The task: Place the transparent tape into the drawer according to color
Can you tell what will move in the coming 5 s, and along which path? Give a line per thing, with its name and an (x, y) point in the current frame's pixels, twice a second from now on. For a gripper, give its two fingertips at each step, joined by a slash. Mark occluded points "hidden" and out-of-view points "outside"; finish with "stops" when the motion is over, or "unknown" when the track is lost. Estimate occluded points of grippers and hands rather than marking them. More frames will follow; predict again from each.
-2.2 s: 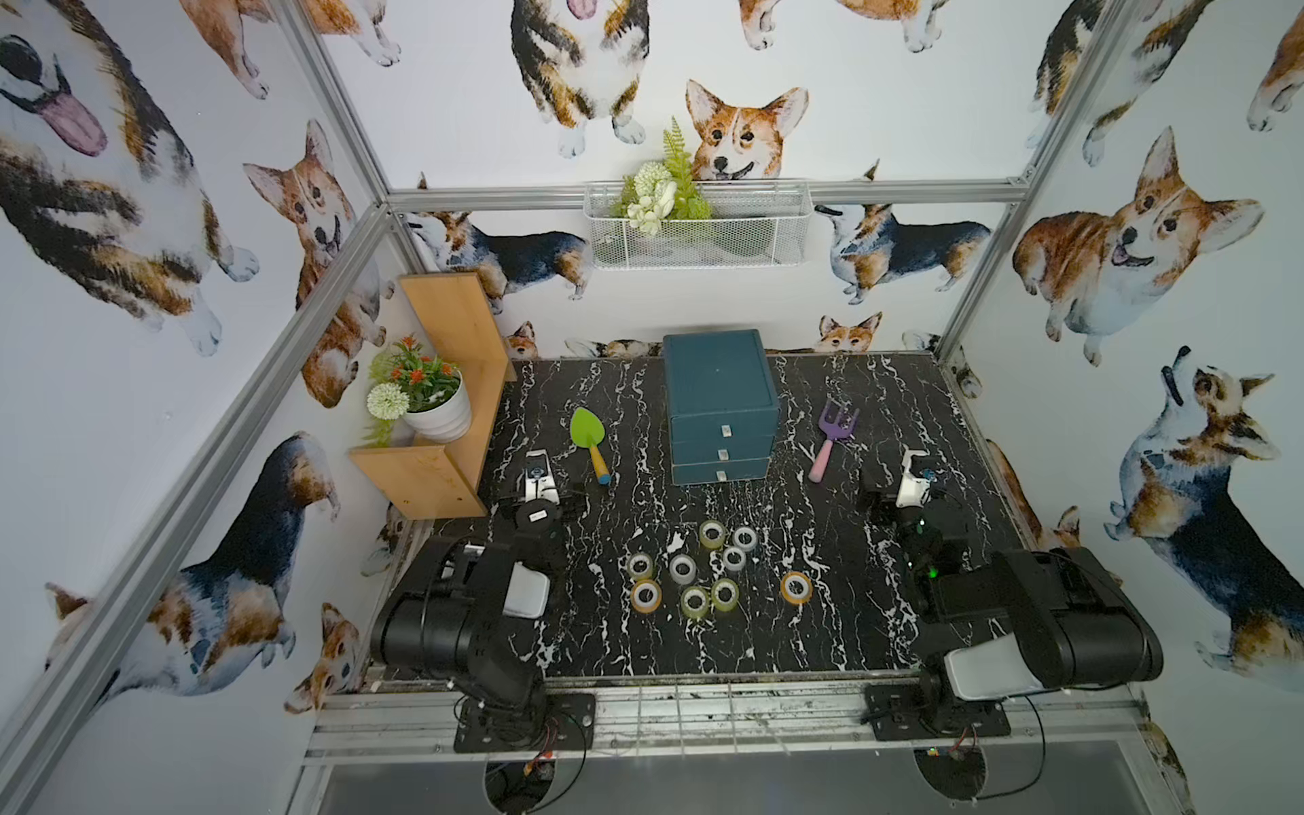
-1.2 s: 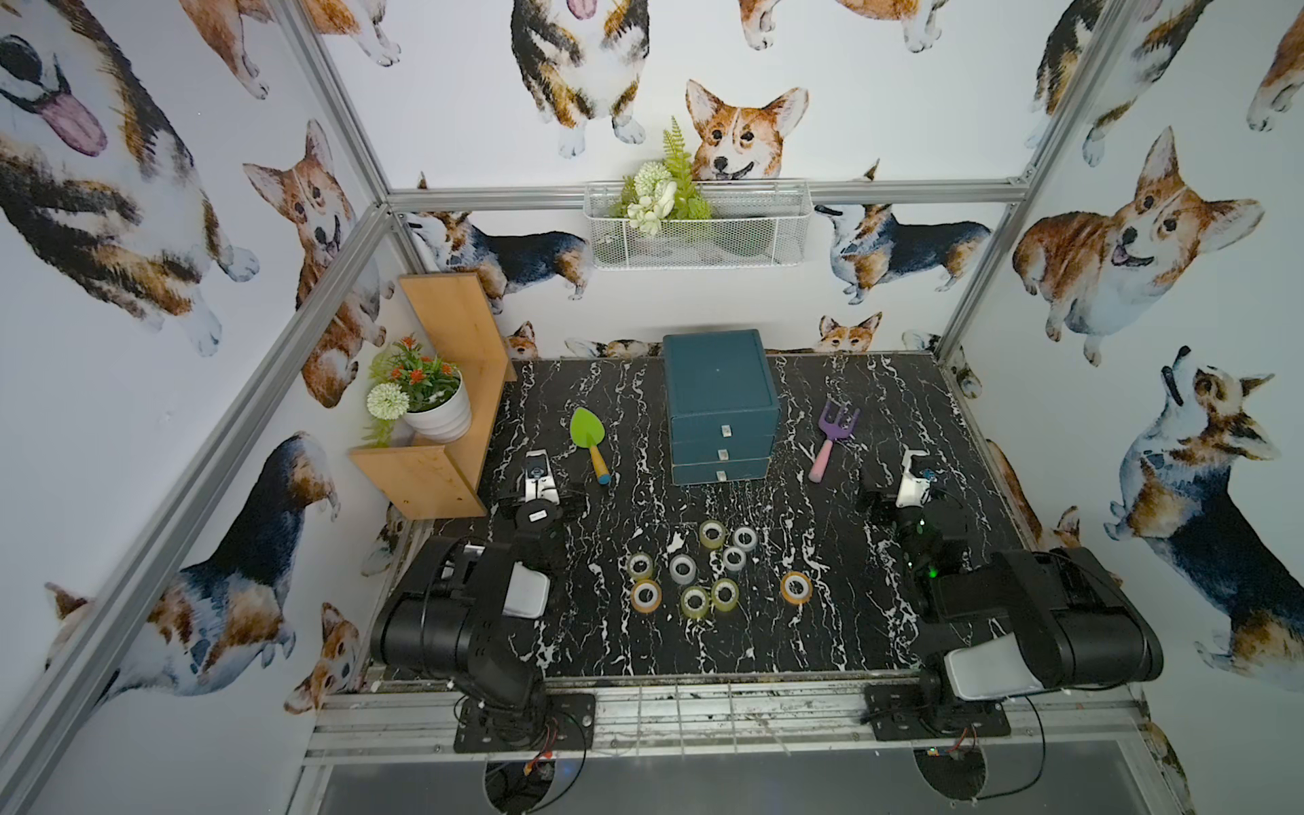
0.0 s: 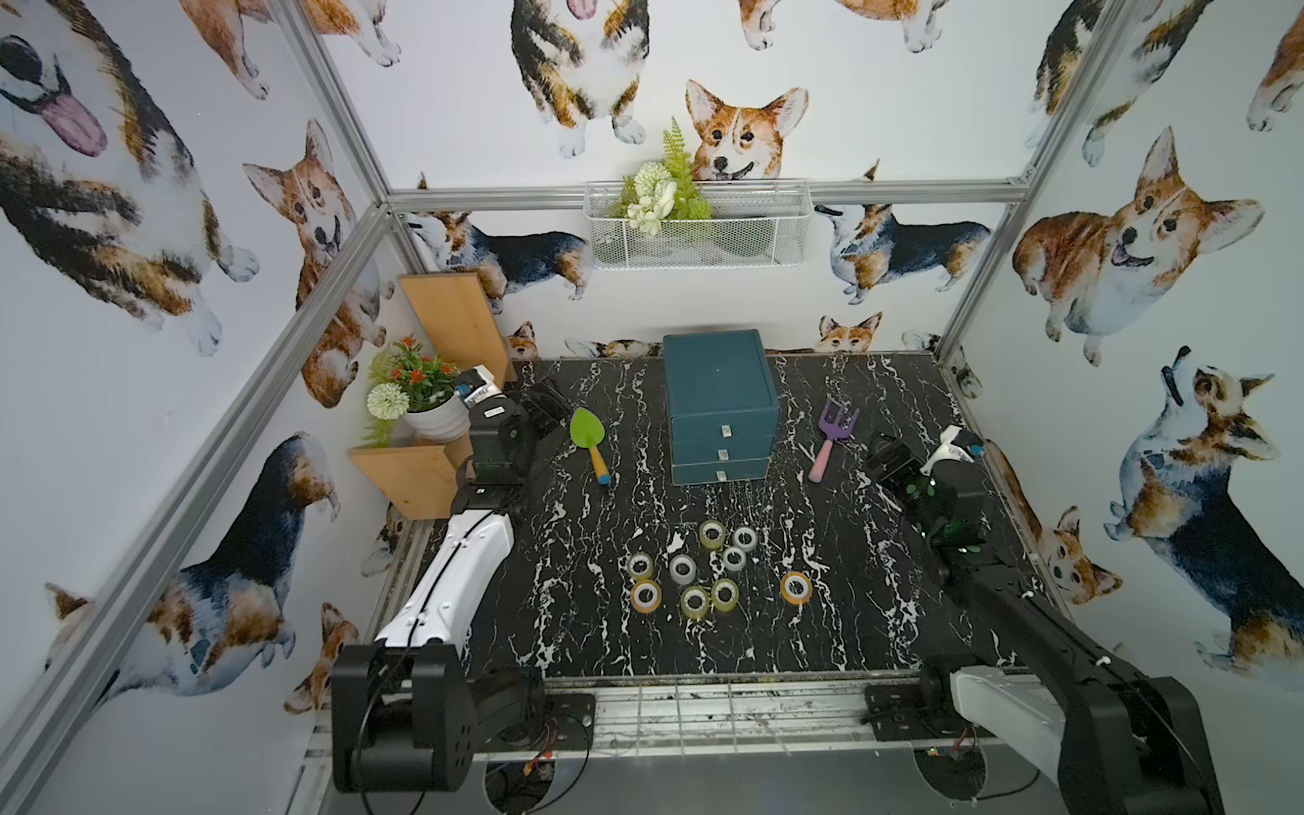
teal top drawer: (723, 416) (723, 416) (723, 416) (723, 416) (723, 416) (724, 418) (725, 424) (726, 436) stops
left gripper: (542, 381)/(568, 407) (640, 387)/(650, 422) (683, 399)/(677, 433) (678, 401)/(674, 436) (679, 401)/(675, 435) (681, 399)/(677, 434) (681, 399)/(677, 434) (681, 399)/(677, 434) (681, 399)/(677, 434) (677, 397)/(673, 433) (659, 385)/(657, 425)
right gripper: (866, 467)/(888, 436) (768, 483)/(776, 456) (736, 466)/(739, 442) (725, 450)/(729, 427) (722, 441)/(727, 426) (725, 435)/(731, 429) (725, 444)/(731, 438) (729, 465)/(735, 459) (731, 479)/(738, 473) (743, 510)/(758, 491) (771, 567)/(785, 542)

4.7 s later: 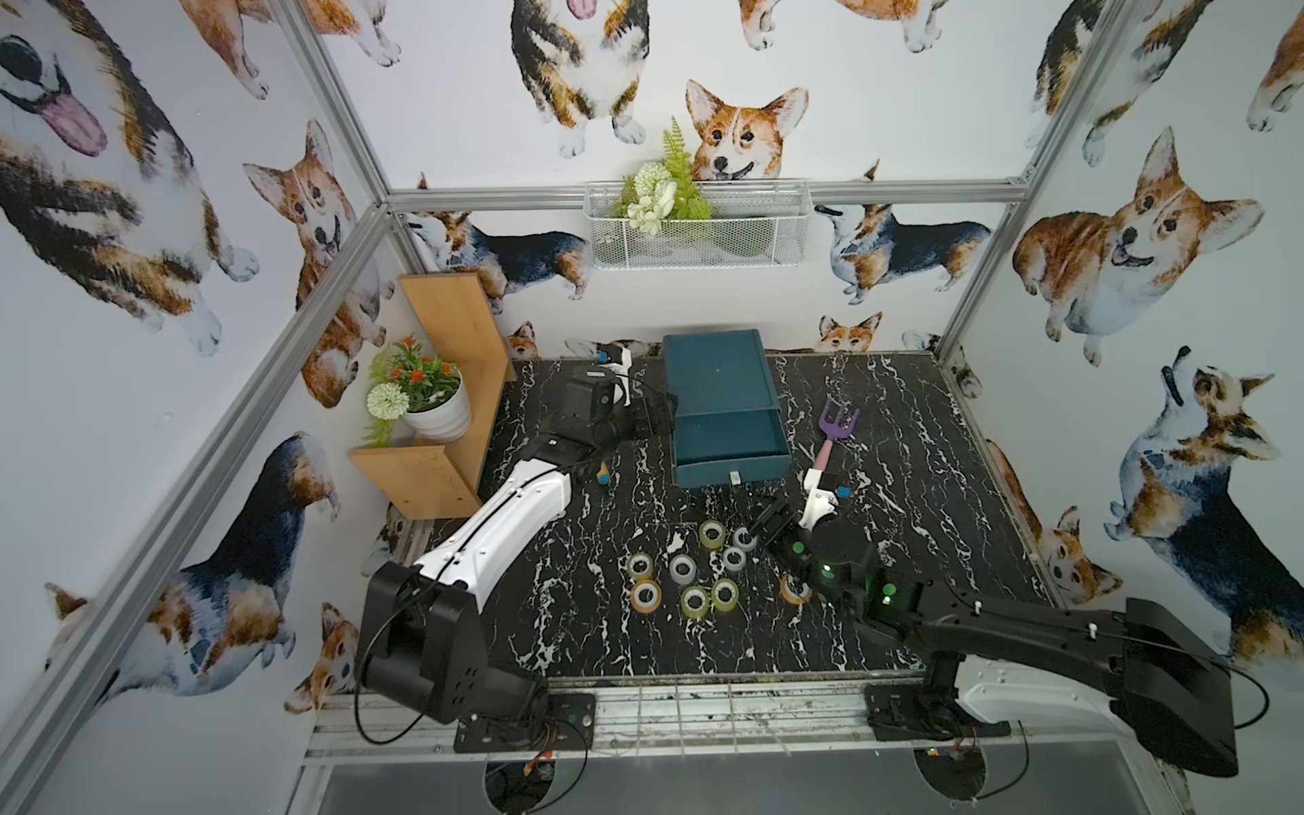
orange tape roll: (795, 587) (795, 587) hidden hidden hidden hidden hidden (742, 587) (685, 582) (656, 589) hidden
left gripper: (674, 395)/(670, 432) (648, 379)/(648, 420) (645, 401)/(644, 438) (645, 414)/(643, 448) (647, 414)/(645, 448) (648, 414)/(646, 448) (648, 414)/(646, 448) (648, 415)/(646, 450) (648, 418)/(646, 452) (646, 419)/(644, 453) (638, 422)/(636, 455)
right gripper: (750, 528)/(770, 501) (784, 593)/(795, 568) (777, 593)/(791, 572) (771, 593)/(787, 575) (766, 591)/(784, 575) (766, 593)/(784, 576) (772, 597)/(789, 579) (779, 590)/(791, 567) (768, 578)/(778, 554) (711, 589)/(719, 564) (646, 605)/(652, 579)

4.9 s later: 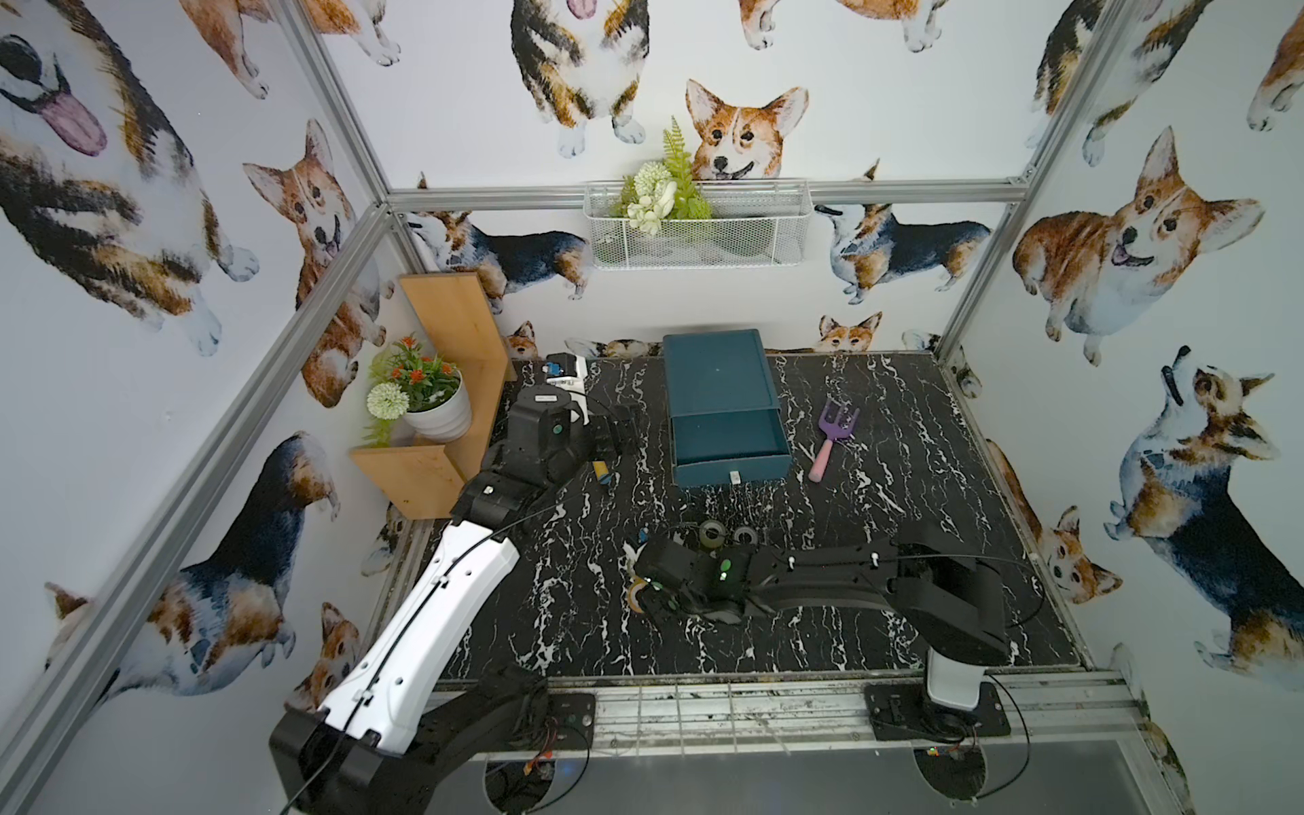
orange tape roll: hidden hidden hidden hidden (729, 430) (737, 435) (745, 442) (754, 449) stops
left gripper: (638, 422)/(636, 454) (638, 425)/(636, 457) (638, 426)/(636, 459) (638, 426)/(636, 460) (638, 426)/(636, 460) (637, 461)/(639, 494) (637, 505)/(644, 535) (636, 549)/(649, 576) (634, 570)/(651, 591) (632, 584)/(653, 598) (630, 599)/(654, 605)
right gripper: (646, 605)/(652, 579) (644, 604)/(651, 580) (662, 569)/(668, 547) (692, 513)/(698, 491) (721, 457)/(728, 435) (738, 463)/(744, 440) (752, 484)/(758, 459) (765, 505)/(772, 479) (770, 512)/(777, 485) stops

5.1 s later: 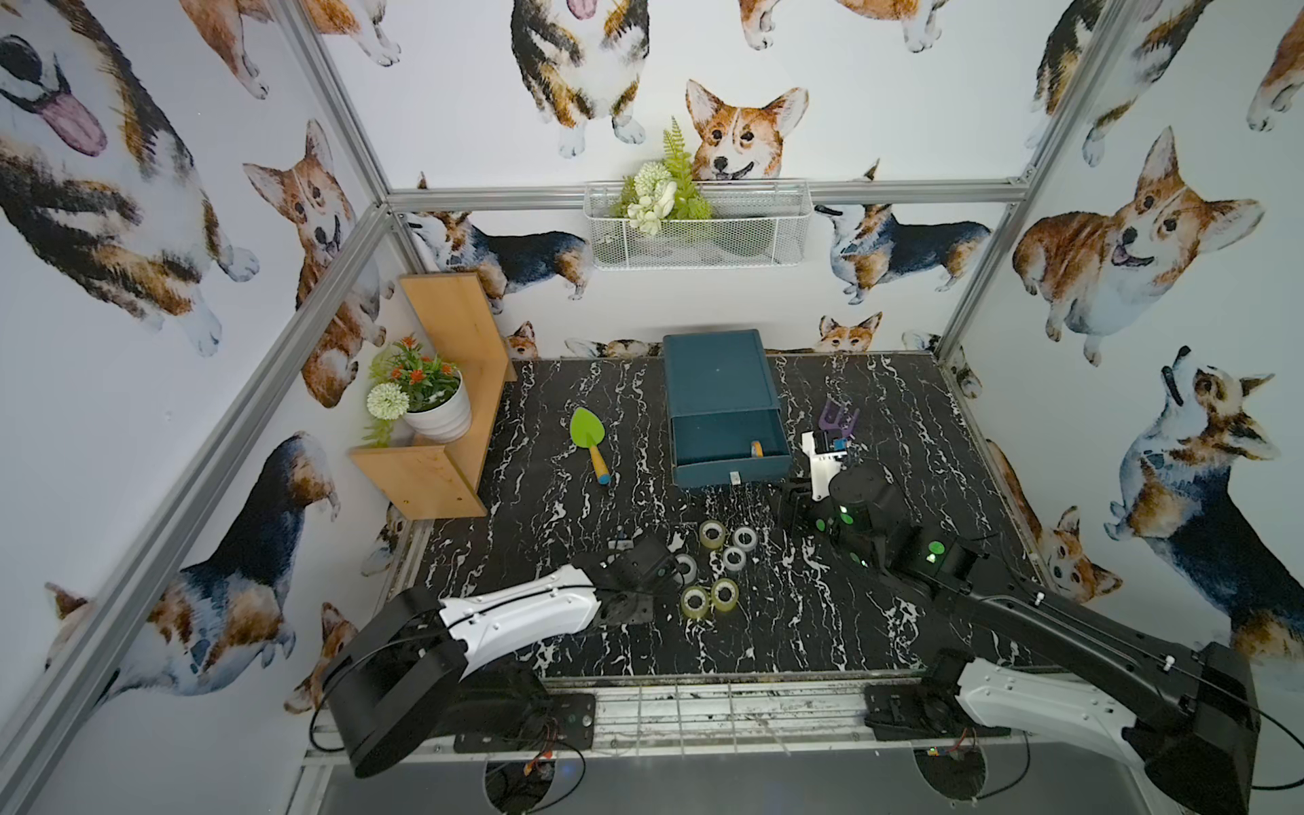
teal top drawer: (729, 444) (729, 444) (729, 444) (729, 444) (729, 444) (729, 444) (729, 444) (729, 444) (727, 436) (723, 416) (723, 414)
orange tape roll: hidden hidden hidden (674, 475) hidden (721, 452) (721, 454) (721, 454) (719, 442) hidden hidden
left gripper: (630, 599)/(654, 605) (633, 594)/(653, 602) (645, 559)/(659, 572) (672, 459)/(680, 486) (711, 437)/(725, 451) (708, 437)/(729, 444) (682, 417)/(707, 421) (663, 398)/(687, 403) (660, 397)/(683, 403) (656, 401)/(678, 408) (650, 409)/(675, 416)
right gripper: (776, 518)/(782, 491) (776, 517)/(782, 491) (779, 513)/(785, 486) (793, 504)/(797, 476) (794, 512)/(798, 483) (777, 519)/(784, 492) (756, 519)/(763, 494) (745, 516)/(751, 492) (721, 491)/(727, 469) (703, 456)/(707, 434) (707, 464)/(711, 442)

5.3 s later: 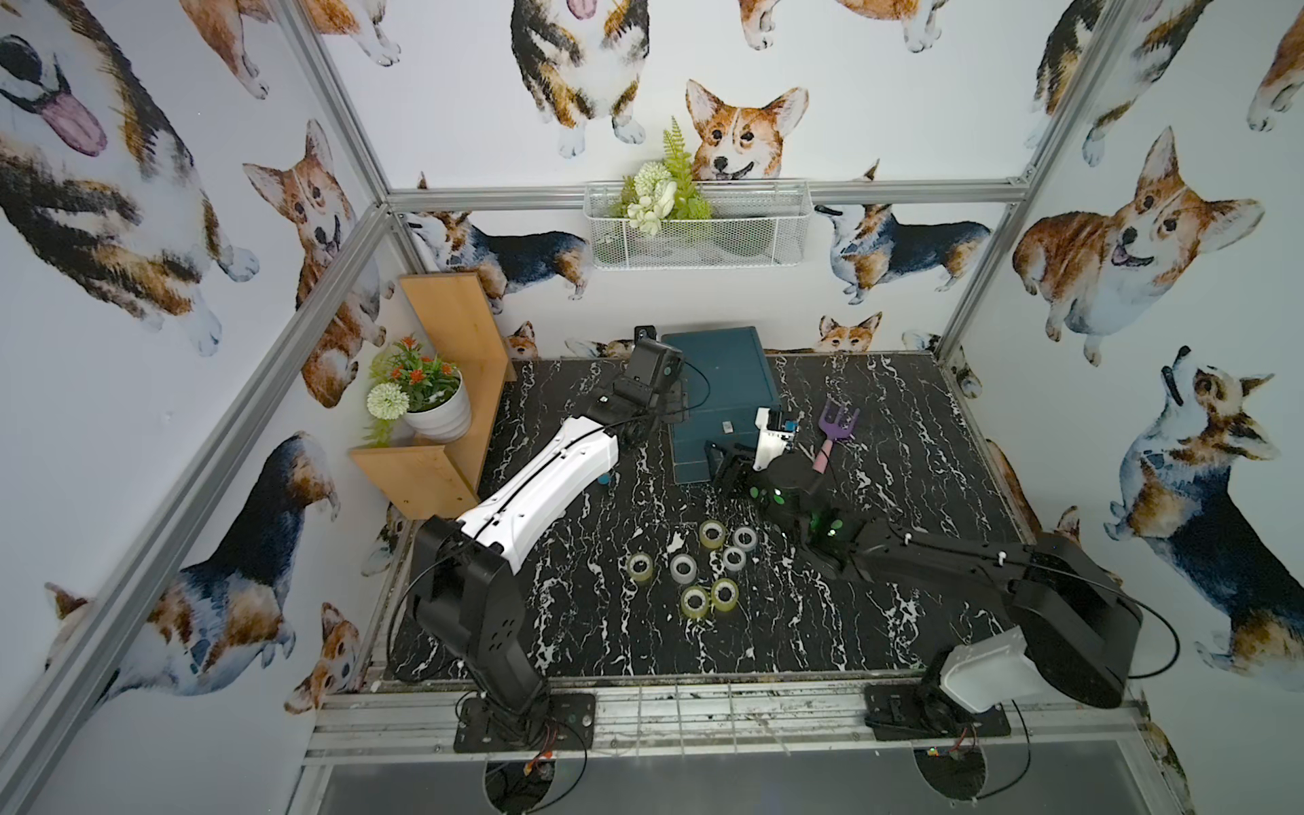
teal middle drawer: (721, 438) (721, 438) (721, 438) (722, 438) (724, 439) (728, 454) (730, 463) stops
left gripper: (646, 414)/(672, 422) (646, 418)/(668, 432) (642, 425)/(666, 439) (642, 428)/(667, 442) (645, 427)/(669, 443) (650, 424)/(670, 445) (648, 426)/(668, 447) (644, 428)/(664, 452) (635, 443)/(653, 470) stops
right gripper: (709, 469)/(713, 446) (723, 483)/(727, 463) (718, 465)/(722, 452) (722, 456)/(728, 450) (725, 460)/(731, 454) (732, 478)/(738, 472) (736, 498)/(743, 489) (739, 526)/(747, 507) (737, 583)/(745, 559) (728, 603)/(734, 581) (727, 601)/(733, 579)

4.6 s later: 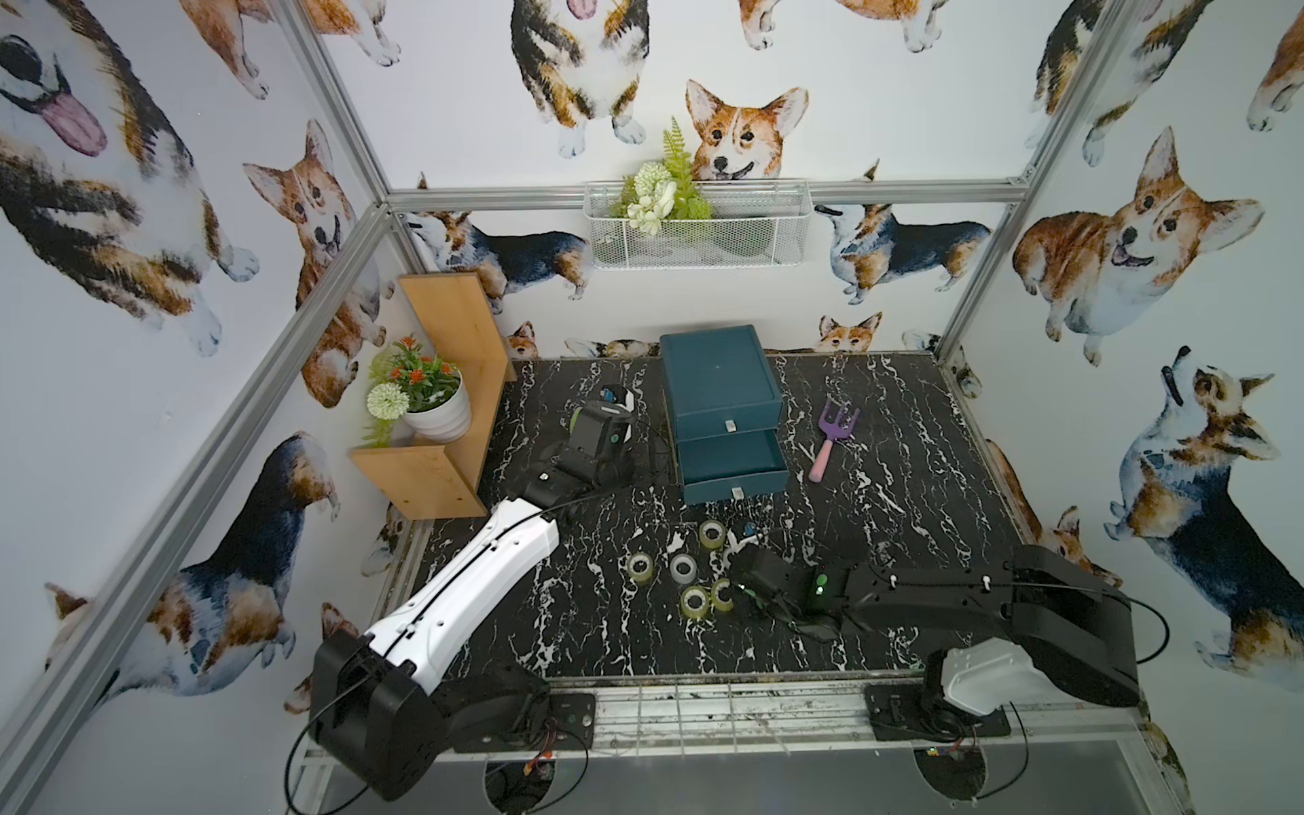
yellow-green tape roll: (723, 595) (726, 589) (730, 584) (732, 567) (733, 532) (735, 498) (736, 476) stops
yellow-green tape roll: (640, 566) (640, 566) (640, 566) (640, 566) (640, 566) (640, 566) (640, 566) (640, 566) hidden hidden (664, 493)
left gripper: (632, 452)/(650, 479) (632, 453)/(650, 480) (632, 454)/(650, 480) (634, 462)/(651, 488) (638, 480)/(655, 506) (643, 498)/(658, 523) (641, 526)/(657, 547) (631, 562)/(652, 573) (630, 566)/(651, 573) (642, 532)/(656, 546) (658, 483)/(664, 507)
right gripper: (725, 605)/(731, 583) (728, 600)/(734, 578) (730, 596)/(736, 573) (734, 577)/(740, 554) (741, 538)/(746, 514) (748, 498)/(752, 474) (756, 488)/(761, 464) (766, 517)/(772, 493) (775, 522)/(781, 498) (781, 525)/(787, 501) (784, 528)/(790, 503)

